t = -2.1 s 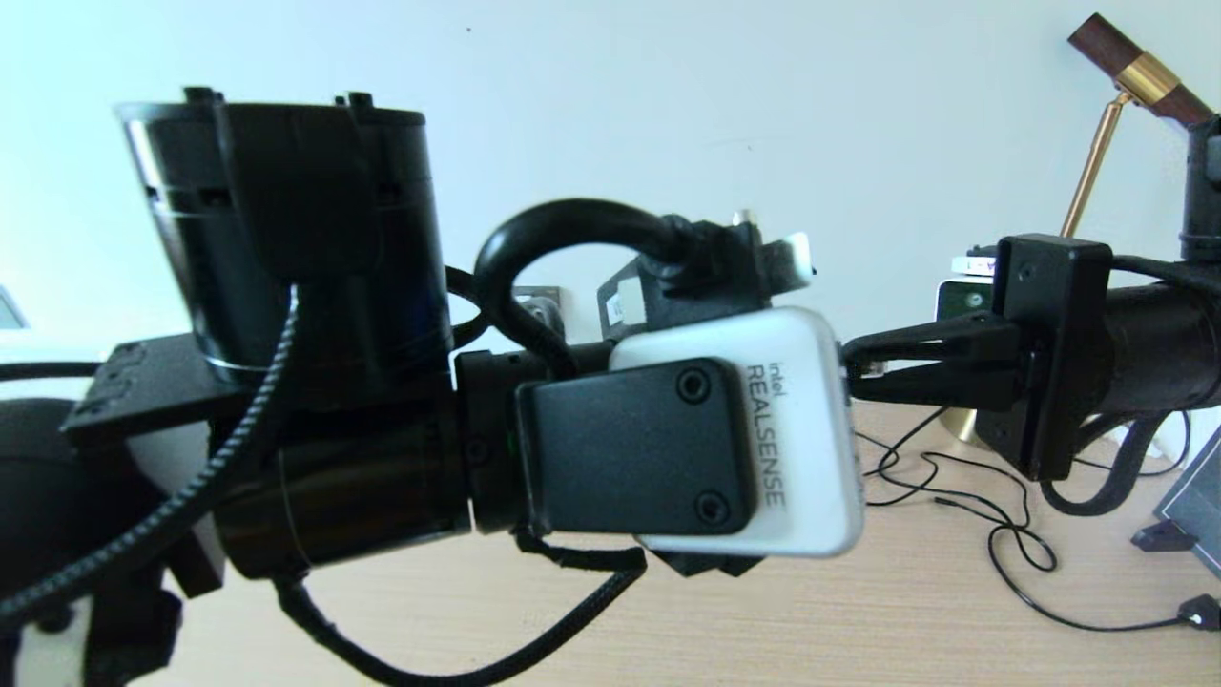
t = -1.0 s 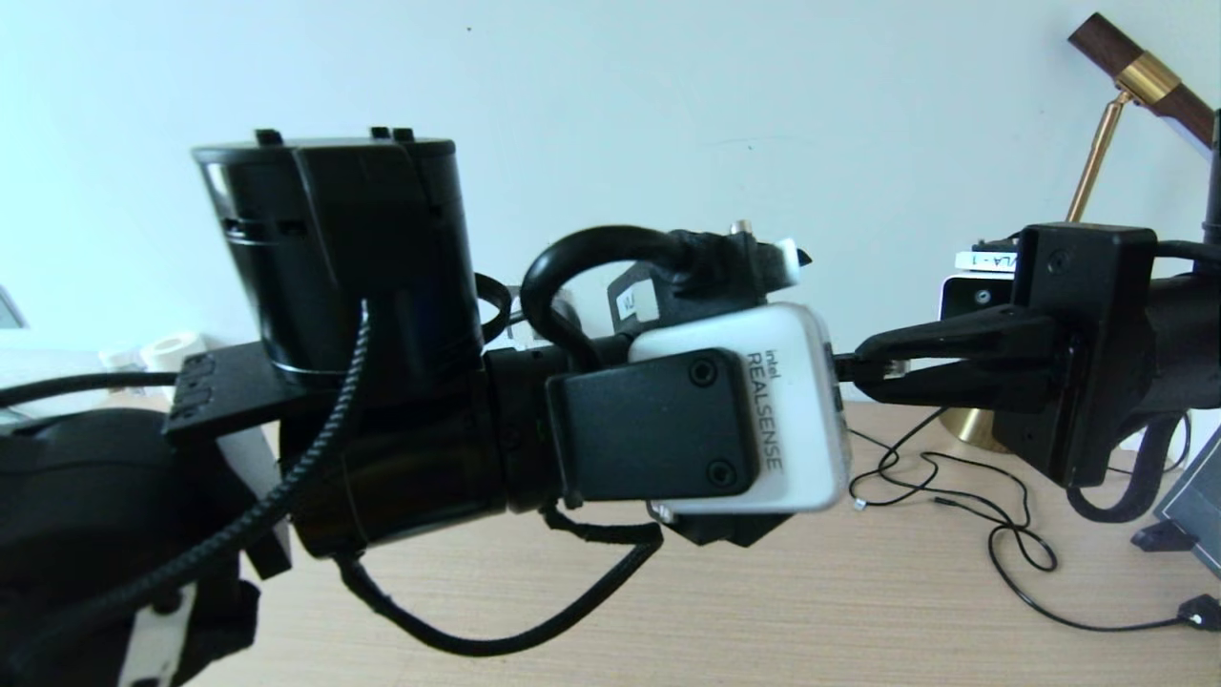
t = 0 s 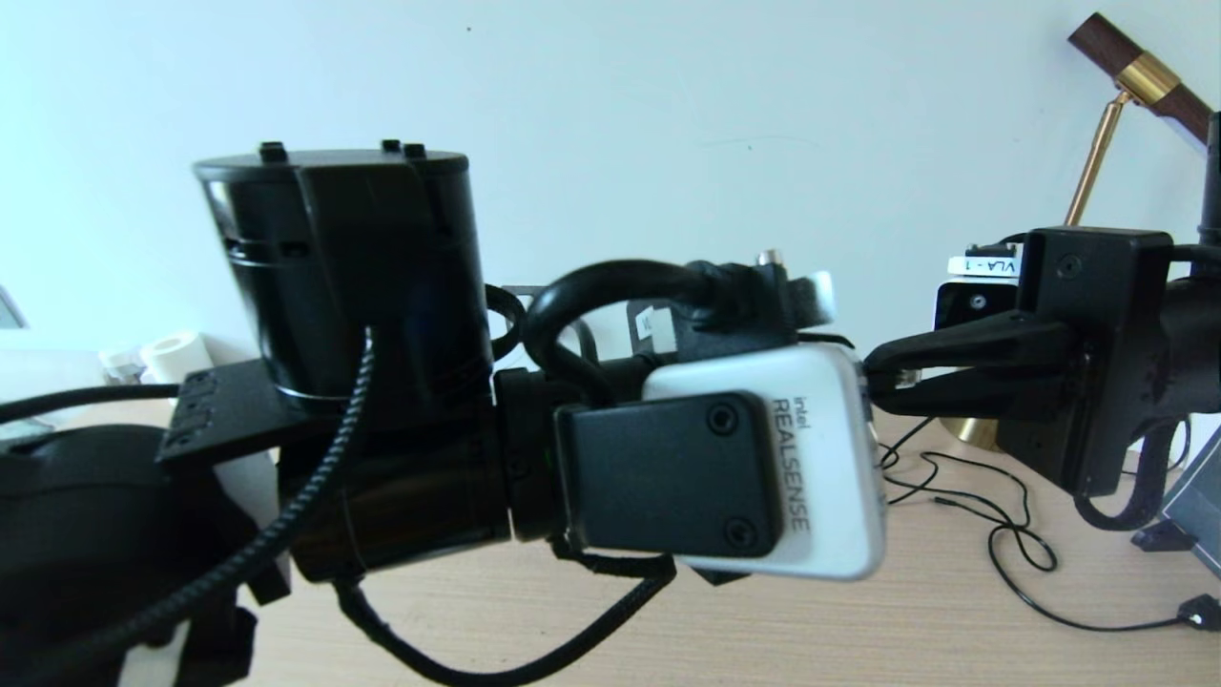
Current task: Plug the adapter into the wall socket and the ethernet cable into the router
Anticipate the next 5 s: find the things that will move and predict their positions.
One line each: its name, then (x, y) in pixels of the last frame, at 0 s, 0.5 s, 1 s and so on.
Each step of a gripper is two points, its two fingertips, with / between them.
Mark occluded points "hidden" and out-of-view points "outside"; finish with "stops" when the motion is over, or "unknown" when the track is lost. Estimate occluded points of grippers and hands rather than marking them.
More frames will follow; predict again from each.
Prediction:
black ethernet cable: (868, 378) (871, 379) (810, 396) (665, 439) (403, 538) (378, 580) (363, 601) (346, 554) (330, 506) (331, 500) (341, 506)
left gripper: (847, 382)/(855, 395) (850, 378)/(857, 390) (808, 386)/(817, 403) (719, 393)/(728, 415) (564, 407)/(568, 422) (512, 462)/(514, 473) (485, 490)/(488, 500) (487, 490)/(494, 498) (490, 490)/(499, 496) stops
right gripper: (864, 361)/(866, 393) (865, 361)/(869, 394) (891, 350)/(885, 426) (975, 361)/(947, 481) (1173, 448)/(1110, 544) outside outside outside outside outside outside

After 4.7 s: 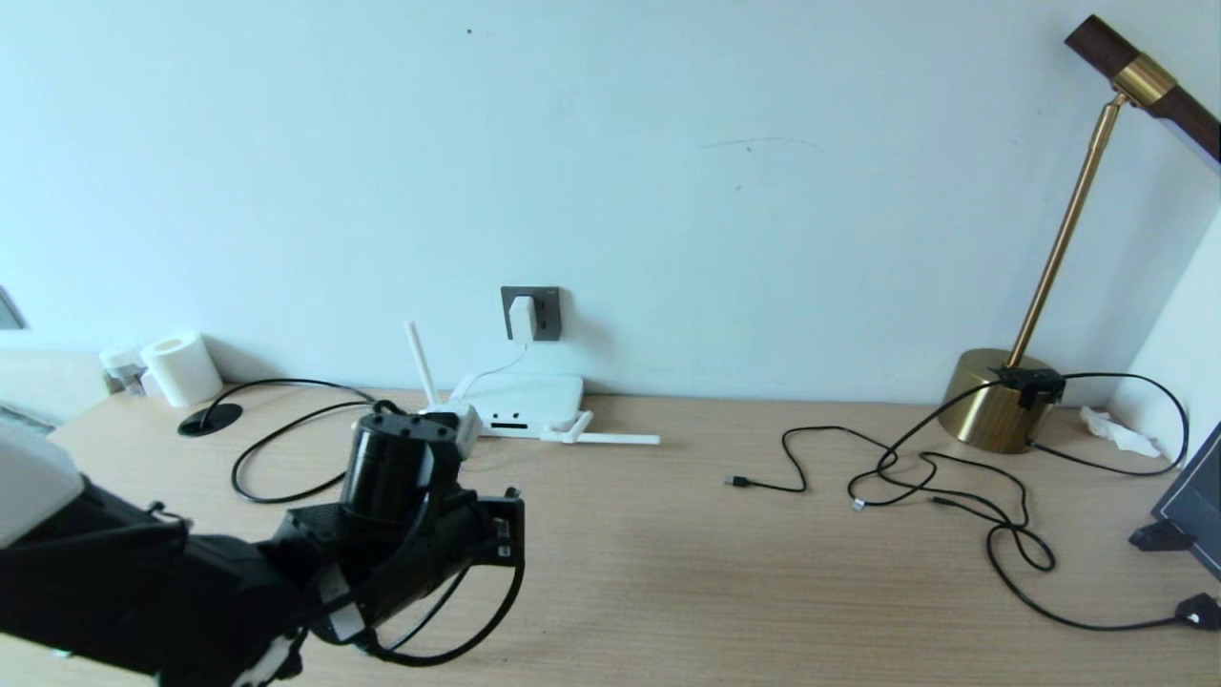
black ethernet cable: (332, 500) (349, 512) (360, 518) (364, 514) (366, 510) (366, 506) stops
left gripper: (498, 496)/(507, 502) (496, 484)/(505, 489) (494, 468)/(504, 471) (495, 453)/(505, 456) (494, 443)/(504, 445) (490, 439)/(500, 441) (485, 436)/(494, 438) stops

